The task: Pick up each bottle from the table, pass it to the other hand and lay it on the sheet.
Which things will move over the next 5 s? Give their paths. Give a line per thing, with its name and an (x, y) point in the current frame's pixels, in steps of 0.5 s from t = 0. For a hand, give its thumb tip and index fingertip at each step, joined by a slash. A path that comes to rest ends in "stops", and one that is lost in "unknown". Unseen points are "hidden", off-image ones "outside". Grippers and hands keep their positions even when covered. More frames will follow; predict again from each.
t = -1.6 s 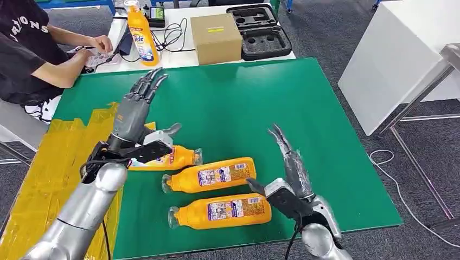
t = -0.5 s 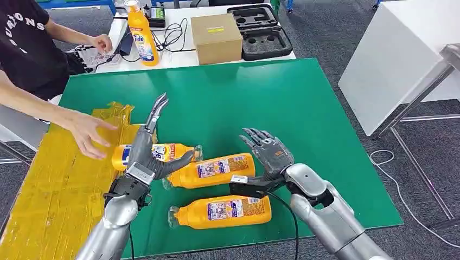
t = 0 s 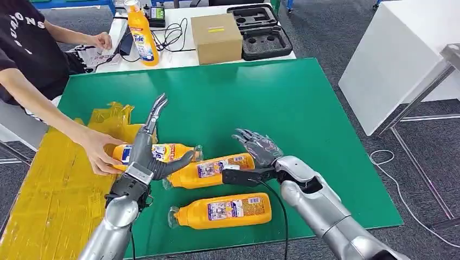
orange detergent bottle: (157, 157) (147, 119) (137, 81) (129, 54) (124, 44) (121, 38) stops
orange detergent bottle: (211, 171) (211, 171) (211, 171) (211, 170) (211, 166) (212, 151) (215, 123) (224, 121) (232, 120) (231, 120) (220, 120)
left robot hand: (193, 152)/(167, 98) (192, 151)/(165, 97) (191, 149)/(162, 96) (190, 147)/(160, 95) (187, 146)/(156, 94) (186, 145)/(155, 93) (189, 142)/(158, 92) (199, 132)/(175, 84) (210, 122)/(192, 76) (214, 121)/(196, 78) (214, 128)/(196, 90)
right robot hand: (231, 171)/(232, 136) (229, 176)/(229, 141) (226, 181)/(226, 146) (226, 183)/(225, 149) (229, 180)/(229, 150) (232, 169)/(235, 139) (235, 152)/(244, 119) (238, 153)/(252, 122) (242, 155)/(259, 126) (240, 155)/(258, 126) (233, 155)/(250, 123)
human hand on the left: (127, 143)/(123, 164) (121, 107)/(124, 128) (115, 71)/(126, 92) (115, 50)/(129, 68) (123, 51)/(134, 61) (105, 47)/(113, 52) (61, 37)/(67, 42) (71, 42)/(78, 47) (81, 47)/(88, 52) (86, 50)/(93, 54) (87, 50)/(94, 54)

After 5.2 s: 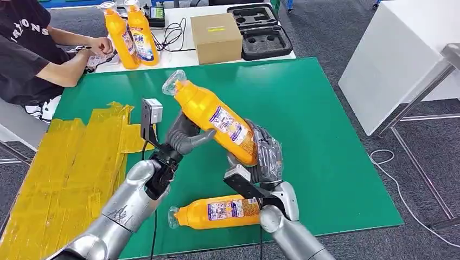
orange detergent bottle: (214, 120) (199, 120) (191, 121) (191, 123) (184, 119) (161, 107) (141, 105) (135, 116) (131, 138) (121, 152) (113, 157)
left robot hand: (215, 131)/(196, 96) (209, 130)/(196, 94) (204, 127)/(195, 94) (200, 124)/(192, 96) (194, 117)/(185, 92) (181, 111)/(166, 81) (165, 117)/(150, 82) (156, 132)/(151, 97) (154, 151)/(151, 119) (143, 162)/(141, 132) (135, 166)/(133, 136)
right robot hand: (229, 154)/(246, 121) (217, 155)/(230, 121) (209, 157)/(220, 122) (208, 158)/(220, 124) (204, 163)/(218, 123) (205, 176)/(219, 123) (225, 189)/(238, 128) (248, 189)/(264, 126) (257, 179)/(278, 120) stops

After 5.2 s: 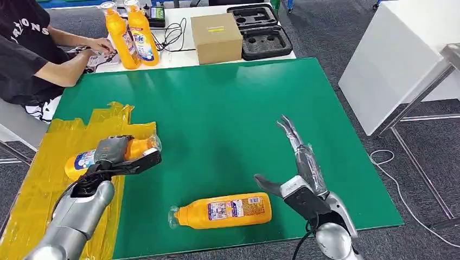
orange detergent bottle: (112, 157) (119, 155) (125, 157) (128, 160) (128, 161) (129, 163) (129, 157) (118, 121) (106, 74) (112, 64) (114, 60)
left robot hand: (134, 167)/(132, 136) (146, 164)/(142, 128) (155, 154)/(151, 120) (163, 151)/(157, 115) (169, 153)/(161, 111) (174, 155)/(165, 108) (172, 158)/(161, 109) (169, 160)/(158, 112) (166, 158)/(158, 113) (156, 152)/(159, 113) (151, 149)/(159, 114)
right robot hand: (254, 177)/(277, 122) (253, 177)/(275, 124) (252, 178)/(274, 126) (249, 187)/(262, 136) (243, 201)/(243, 151) (237, 215)/(224, 166) (242, 222)/(223, 175) (246, 228)/(226, 183) (243, 227)/(226, 183) (240, 225)/(228, 182) (239, 224)/(228, 183)
human hand on the left: (90, 49)/(98, 53) (89, 49)/(97, 53) (89, 49)/(96, 53) (94, 62)/(99, 68) (103, 84)/(104, 93) (112, 106)/(109, 118) (114, 137)/(112, 155) (105, 110)/(106, 134) (90, 71)/(101, 89) (88, 60)/(98, 67) (94, 57)/(104, 61)
human hand on the right: (101, 51)/(110, 52) (101, 51)/(109, 53) (100, 51)/(108, 54) (96, 56)/(104, 57) (90, 64)/(98, 63) (83, 71)/(93, 69) (76, 74)/(84, 73) (81, 73)/(89, 73) (82, 70)/(90, 70) (76, 62)/(84, 62) (70, 49)/(77, 50)

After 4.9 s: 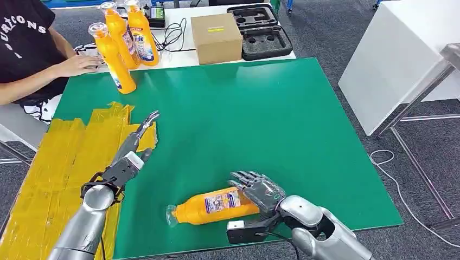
orange detergent bottle: (217, 206) (216, 208) (215, 206) (215, 204) (227, 183) (259, 142) (282, 138) (272, 154) (252, 161) (234, 167) (230, 164)
left robot hand: (151, 149)/(159, 113) (152, 149)/(160, 114) (152, 148)/(160, 113) (153, 148)/(160, 114) (155, 149)/(162, 114) (161, 151)/(163, 112) (179, 155)/(169, 108) (204, 157)/(200, 107) (213, 165)/(210, 121) (217, 169)/(217, 127) (208, 157)/(212, 110)
right robot hand: (239, 223)/(229, 182) (237, 226)/(226, 188) (236, 221)/(226, 185) (236, 220)/(227, 184) (243, 207)/(243, 174) (259, 179)/(277, 150) (271, 176)/(296, 153) (258, 193)/(284, 173) (246, 201)/(267, 175) (235, 208)/(253, 177) (234, 203)/(251, 170)
human hand on the right: (75, 60)/(82, 61) (50, 9)/(58, 8) outside outside (46, 6)/(36, 1) outside outside outside outside outside outside

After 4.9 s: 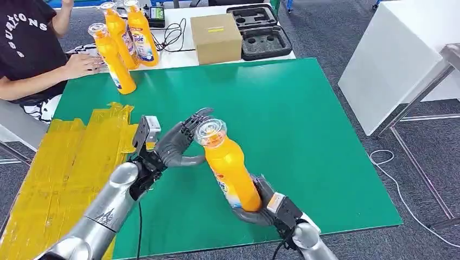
orange detergent bottle: (229, 168) (234, 146) (231, 146) (236, 140) (261, 123) (267, 116) (245, 125) (211, 139) (205, 144) (201, 149) (206, 153)
left robot hand: (208, 157)/(213, 109) (207, 155)/(209, 115) (208, 157)/(207, 117) (212, 156)/(209, 115) (206, 156)/(204, 112) (204, 154)/(202, 106) (203, 150)/(200, 102) (203, 146)/(199, 98) (204, 147)/(201, 100) (206, 150)/(206, 101) (211, 154)/(213, 103)
right robot hand: (234, 209)/(251, 177) (234, 179)/(253, 143) (231, 181)/(249, 142) (235, 173)/(257, 139) (257, 156)/(281, 125) (263, 148)/(289, 120) (244, 157)/(267, 128) (216, 173)/(233, 142) (214, 179)/(228, 144) (211, 186)/(224, 151) (213, 194)/(229, 163)
human hand on the right: outside (63, 5)/(56, 1) (52, 4)/(47, 1) (54, 7)/(47, 1) outside outside outside (63, 4)/(70, 1) outside outside (52, 52)/(61, 50)

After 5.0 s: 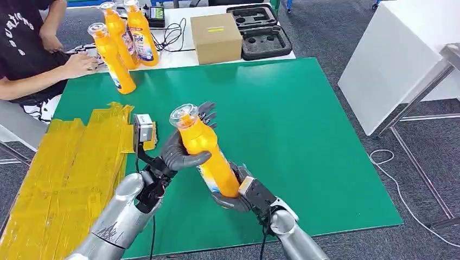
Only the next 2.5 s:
orange detergent bottle: (206, 153) (204, 152) (202, 152) (194, 145) (167, 125) (147, 113)
left robot hand: (211, 154)/(213, 103) (208, 152)/(209, 110) (206, 149)/(206, 116) (200, 145)/(198, 115) (182, 131)/(168, 99) (169, 123)/(147, 88)
right robot hand: (213, 194)/(229, 163) (211, 196)/(224, 157) (210, 198)/(219, 150) (221, 198)/(229, 143) (258, 199)/(269, 144) (291, 194)/(304, 142)
human hand on the right: (52, 52)/(61, 50) (54, 51)/(64, 53) (56, 51)/(66, 56) stops

